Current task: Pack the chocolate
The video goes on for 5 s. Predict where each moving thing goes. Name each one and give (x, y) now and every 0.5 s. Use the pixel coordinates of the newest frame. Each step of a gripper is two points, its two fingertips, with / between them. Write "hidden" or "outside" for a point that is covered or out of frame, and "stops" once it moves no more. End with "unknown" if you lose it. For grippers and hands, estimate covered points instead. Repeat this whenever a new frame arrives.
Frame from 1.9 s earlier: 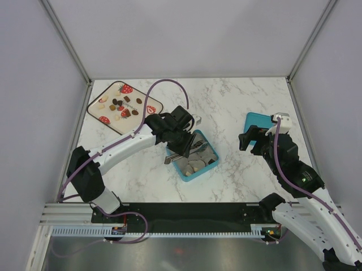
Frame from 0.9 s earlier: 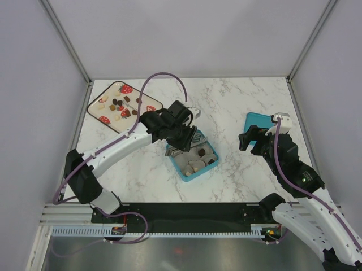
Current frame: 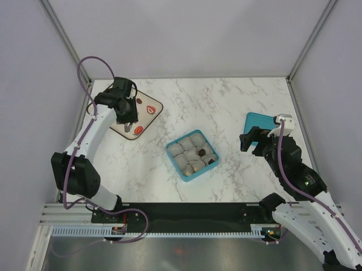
metal tongs: (129, 117) (117, 115) (115, 117) (116, 119) (133, 126) (156, 136) (178, 146) (177, 151) (176, 154) (177, 154) (175, 149)
white chocolate: hidden hidden hidden hidden hidden hidden (195, 141) (194, 146) (193, 150) (193, 153) (193, 157)
robot's left gripper: (127, 123)/(135, 122) (113, 123)/(121, 120) (112, 124)/(119, 122) (115, 125)/(120, 123) (126, 120)/(130, 119) (162, 132)/(167, 133) (175, 148)/(180, 150) (176, 154)/(180, 155) stops

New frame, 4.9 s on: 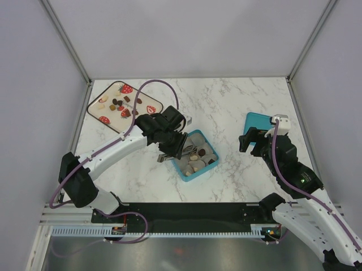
metal tongs: (178, 154) (169, 133) (144, 119) (127, 114) (126, 115) (124, 113) (125, 114) (126, 116) (132, 117) (145, 130) (159, 153)
rectangular brown chocolate: (128, 113) hidden hidden hidden hidden hidden hidden hidden hidden hidden (178, 144)
robot's left gripper: (174, 155)/(180, 158) (170, 136)/(177, 138) (125, 118)/(133, 117) (125, 120)/(133, 118) (123, 121)/(131, 119) (121, 120)/(129, 117) (122, 120)/(130, 118) (124, 120)/(129, 119) (122, 118)/(127, 117) (151, 138)/(156, 139) (156, 155)/(160, 157)

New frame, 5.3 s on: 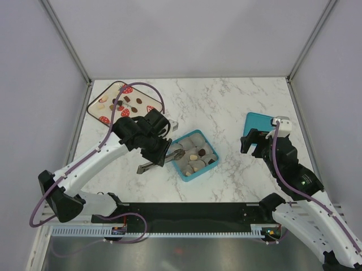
metal tongs: (161, 161) (162, 162) (162, 162) (160, 150) (146, 123) (130, 111) (130, 114) (131, 116) (131, 117) (132, 117) (151, 121)
rectangular brown chocolate: (181, 155) (180, 157) (182, 161) (183, 165) stops
robot's left gripper: (158, 162)/(163, 165) (160, 164)/(164, 166) (159, 164)/(165, 167) (159, 152)/(166, 155) (135, 119)/(143, 118) (128, 115)/(136, 113) (128, 117)/(136, 115) (129, 120)/(136, 118) (129, 121)/(134, 119) (130, 121)/(135, 120) (153, 122)/(158, 122)

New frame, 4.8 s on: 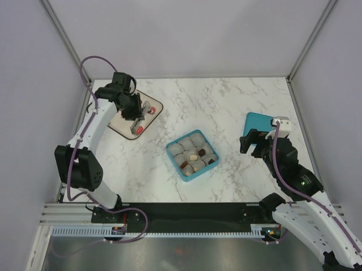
metal tongs: (140, 117) (173, 129) (180, 134) (182, 138) (184, 140) (182, 136) (163, 115) (132, 108) (135, 108) (137, 110) (136, 113)
oval brown chocolate: hidden (188, 121) (195, 127) (196, 132) (197, 137) (197, 142) stops
robot's left gripper: (139, 120)/(144, 119) (170, 129)/(175, 130) (177, 135)/(182, 136) (180, 140)/(184, 141) (180, 141)/(186, 142) (179, 139)/(186, 142) (156, 115)/(163, 115) (131, 112)/(138, 110) (135, 114)/(143, 112) (135, 112)/(141, 111) (135, 117)/(140, 116)

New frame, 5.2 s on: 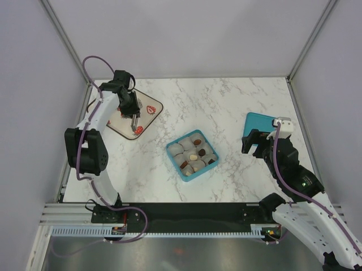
metal tongs: (136, 115) (150, 123) (167, 138) (173, 146) (174, 149) (173, 151) stops
oval brown chocolate: hidden (171, 115) (180, 125) (187, 134) (187, 135) (187, 137) (186, 141) stops
robot's left gripper: (134, 118)/(139, 116) (145, 125)/(150, 124) (167, 141)/(172, 143) (170, 150)/(175, 151) (171, 151)/(176, 152) (171, 152)/(175, 153) stops

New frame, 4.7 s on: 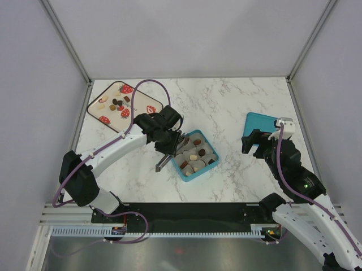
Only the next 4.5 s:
metal tongs: (173, 152) (173, 152) (173, 152) (173, 153) (172, 150) (170, 152) (171, 162) (168, 161) (164, 148) (150, 132)
robot's left gripper: (169, 154)/(175, 155) (169, 154)/(175, 155) (169, 154)/(175, 155) (168, 153)/(178, 156) (167, 149)/(175, 151) (168, 153)/(173, 155) (169, 163)/(174, 166) (165, 161)/(170, 164) (164, 147)/(169, 149) (152, 136)/(157, 136)

